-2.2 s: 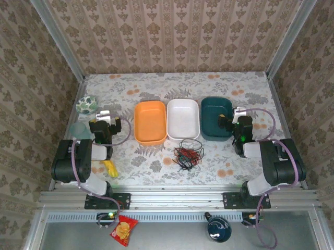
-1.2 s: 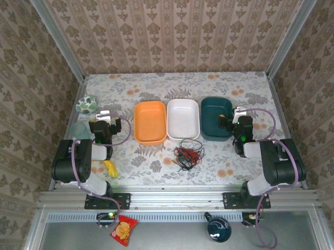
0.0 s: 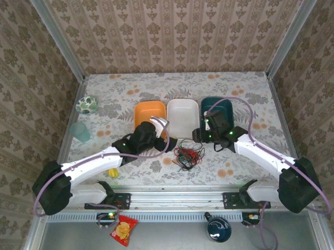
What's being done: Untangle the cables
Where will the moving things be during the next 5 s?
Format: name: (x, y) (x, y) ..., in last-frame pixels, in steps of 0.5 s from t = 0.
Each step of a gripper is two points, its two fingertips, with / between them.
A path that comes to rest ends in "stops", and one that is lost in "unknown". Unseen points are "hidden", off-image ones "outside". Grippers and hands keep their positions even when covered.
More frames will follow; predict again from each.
short black cable: (190, 153) (190, 153) (190, 153) (190, 154) (190, 155) (191, 154) (191, 154) (190, 153) (190, 152) (191, 152) (198, 147)
red cable: (189, 155) (189, 155) (189, 155) (190, 156) (190, 156) (190, 155) (190, 154) (190, 152) (190, 150) (191, 150) (192, 147)
robot's left gripper: (158, 128)/(174, 137) (168, 137)/(181, 148) (173, 141)/(185, 154) (175, 144)/(186, 158) (177, 144)/(187, 157) (178, 144)/(188, 156) (179, 144)/(188, 156) (181, 146)/(188, 154) (184, 148)/(184, 149) stops
robot's right gripper: (196, 134)/(207, 134) (197, 143)/(207, 142) (195, 151)/(203, 149) (197, 147)/(204, 146) (194, 147)/(201, 146) (193, 146)/(198, 145) (195, 152)/(199, 152) (199, 152)/(200, 152) (197, 150)/(200, 150) (197, 151)/(199, 151) (209, 139)/(209, 139)

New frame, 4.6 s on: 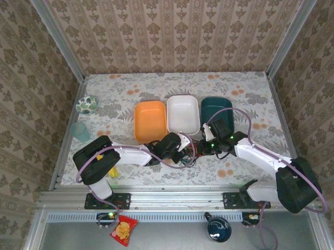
short black cable: (191, 152) (199, 145) (208, 139) (246, 113) (258, 82) (224, 98) (231, 105) (230, 114) (218, 122) (214, 123) (214, 121)
robot's left gripper: (184, 149)/(184, 149) (184, 147)/(184, 148) (182, 148)/(182, 148) (177, 149)/(177, 150) stops
robot's right gripper: (198, 150)/(199, 150) (211, 137)/(211, 137) (221, 125)/(221, 125) (262, 99)/(262, 99) (271, 73)/(271, 73) (233, 89)/(233, 89) (246, 91)/(246, 91) (239, 105)/(239, 105) (223, 121)/(223, 121) (214, 116)/(224, 120) (201, 129)/(210, 130)

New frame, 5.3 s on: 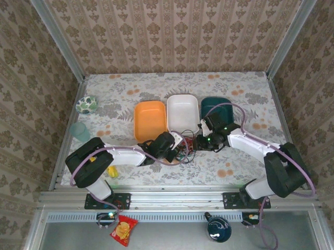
long black cable: (185, 148) (184, 148) (184, 148) (184, 147) (185, 146) (188, 146) (190, 146) (192, 148) stops
red cable: (186, 144) (186, 144) (185, 144) (185, 144) (188, 142) (193, 142) (197, 143) (198, 145) (198, 148) stops
robot's right gripper: (194, 148)/(199, 148) (191, 150)/(199, 150) (195, 150)/(200, 150) (191, 149)/(193, 150) (208, 136)/(208, 136) (237, 128)/(237, 128) (242, 145)/(244, 146) (221, 147)/(231, 150) (195, 131)/(204, 132) (184, 128)/(192, 128) (185, 125)/(185, 125)

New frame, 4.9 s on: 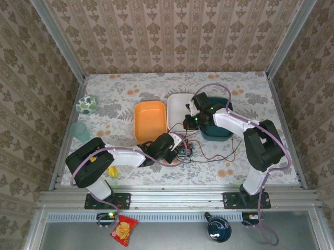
long black cable: (193, 149) (195, 143) (204, 140) (208, 138) (214, 130) (224, 120) (238, 107) (240, 97) (236, 99) (207, 125) (193, 133)
red cable: (198, 148) (198, 152) (200, 152) (200, 153) (199, 153) (196, 153) (191, 151) (187, 151) (187, 149) (190, 153) (192, 155)
green cable: (185, 150) (182, 151) (184, 152) (184, 153) (184, 153) (182, 152) (181, 150) (180, 149) stops
robot's left gripper: (175, 149)/(176, 149) (173, 148)/(176, 150) (177, 146)/(178, 147) (177, 147)/(178, 147) (176, 149)/(176, 149) (172, 148)/(173, 149) (170, 148)/(170, 149) (167, 147)/(168, 147) (167, 147)/(167, 147) (161, 132)/(174, 143) (183, 115)/(195, 128)
robot's right gripper: (185, 127)/(185, 127) (200, 109)/(200, 109) (232, 100)/(232, 100) (250, 97)/(250, 97) (273, 83)/(273, 83) (291, 74)/(291, 74) (322, 47)/(322, 47) (327, 27)/(327, 27) (319, 24)/(319, 24) (222, 84)/(222, 84) (206, 93)/(206, 93)

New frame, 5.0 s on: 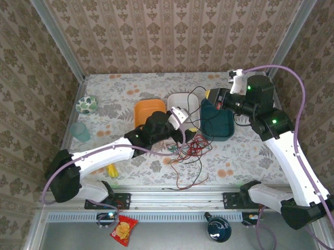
long black cable: (193, 133) (190, 130) (178, 122) (170, 118) (162, 114) (160, 114) (164, 122) (171, 131) (177, 138) (183, 144) (188, 145)
red cable: (192, 155) (192, 155) (184, 157) (180, 153) (176, 151) (173, 152) (170, 155) (172, 155) (178, 154) (185, 153) (190, 152)
green cable: (177, 149) (177, 149) (175, 150) (174, 151) (172, 152) (166, 155) (162, 158) (164, 156) (172, 152) (180, 147) (186, 146)
robot's left gripper: (183, 115)/(195, 128) (184, 107)/(184, 108) (156, 88)/(157, 88) (155, 83)/(155, 84) (124, 57)/(125, 57) (116, 46)/(116, 46) (157, 71)/(157, 72) (159, 78)/(160, 79) (161, 143)/(170, 152) (165, 147)/(173, 156) (163, 150)/(171, 159)
robot's right gripper: (207, 93)/(207, 93) (198, 101)/(200, 101) (186, 138)/(199, 137) (185, 149)/(193, 148) (188, 149)/(188, 149) (193, 150)/(199, 149) (174, 126)/(182, 122) (164, 109)/(164, 109) (182, 107)/(182, 107) (189, 107)/(189, 107) (200, 102)/(200, 102)

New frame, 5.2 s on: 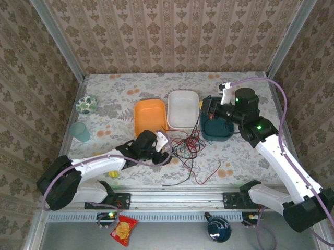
long black cable: (190, 145) (190, 145) (193, 141) (200, 137) (203, 135) (205, 133) (206, 132) (214, 126) (235, 107) (250, 97) (255, 99)
red cable: (192, 151) (192, 151) (193, 150) (191, 148) (193, 148) (195, 148) (195, 148) (192, 147) (185, 147) (181, 147) (181, 147)
green cable: (188, 146) (189, 146) (189, 145) (189, 144) (192, 145) (195, 146) (197, 146) (195, 146) (184, 146) (177, 146) (177, 146)
robot's left gripper: (164, 148)/(171, 156) (170, 144)/(176, 149) (174, 146)/(174, 147) (164, 145)/(164, 145) (152, 148)/(152, 148) (164, 138)/(173, 144) (194, 139)/(201, 150) (193, 143)/(193, 143) (171, 146)/(171, 146) (164, 145)/(170, 148) (164, 145)/(169, 148)
robot's right gripper: (200, 103)/(200, 103) (199, 104)/(200, 104) (203, 104)/(204, 104) (234, 90)/(234, 90) (260, 91)/(260, 91) (242, 92)/(242, 92) (237, 89)/(237, 89) (246, 86)/(246, 86) (280, 78)/(281, 78) (292, 50)/(292, 50) (260, 44)/(260, 44)

